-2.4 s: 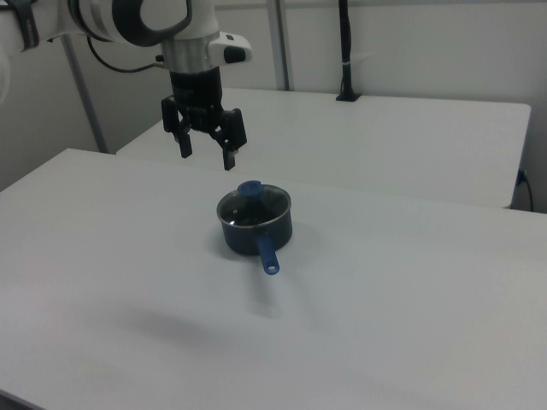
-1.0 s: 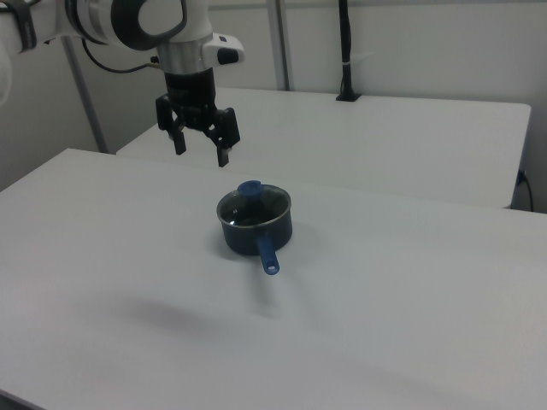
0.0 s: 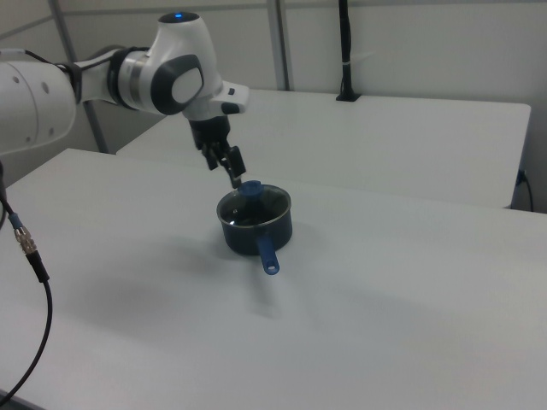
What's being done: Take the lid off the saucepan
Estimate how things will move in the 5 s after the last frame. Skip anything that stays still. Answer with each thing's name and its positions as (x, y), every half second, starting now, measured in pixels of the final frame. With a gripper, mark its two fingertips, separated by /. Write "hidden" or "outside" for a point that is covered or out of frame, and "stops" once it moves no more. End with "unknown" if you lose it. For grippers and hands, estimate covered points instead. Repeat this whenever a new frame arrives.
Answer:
glass lid with blue knob: (254, 205) (254, 204) (255, 204) (255, 203) (256, 202) (256, 202) (255, 202) (255, 202) (255, 202) (258, 194) (257, 183)
gripper: (238, 186)/(217, 169) (244, 195)/(223, 178) (246, 200)/(227, 184) (251, 197)/(233, 181) (254, 194)/(236, 178) (257, 199)/(239, 184) (261, 196)/(242, 182) (261, 197)/(246, 186) (261, 197)/(248, 187) (262, 191)/(249, 181) (265, 174)/(252, 164)

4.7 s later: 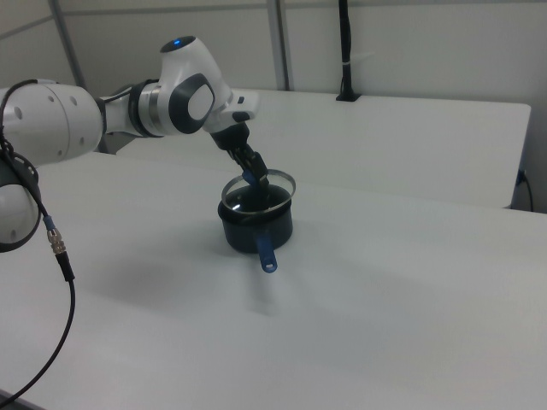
glass lid with blue knob: (259, 191) (256, 177) (226, 188) (196, 200) (167, 228) (138, 257) (129, 271) (130, 276) (131, 280) stops
gripper: (265, 185)/(252, 175) (261, 170)/(248, 160) (241, 172)/(227, 161) (204, 192)/(188, 182) (164, 223)/(146, 215) (147, 248)/(129, 240) (140, 262)/(122, 255) (140, 269)/(122, 262) (140, 277)/(121, 271) (146, 258)/(120, 249) (161, 223)/(132, 215)

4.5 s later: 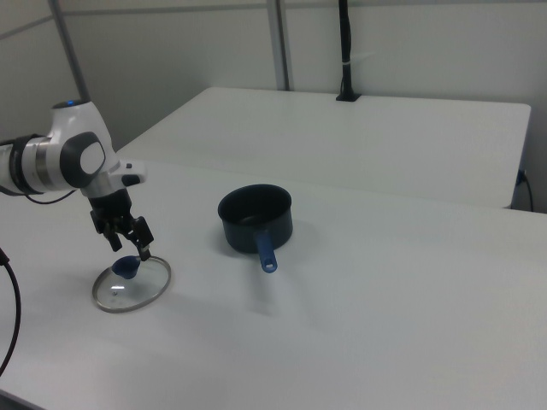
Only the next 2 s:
gripper: (146, 258)/(120, 250) (160, 224)/(131, 217) (204, 179)/(170, 171) stops

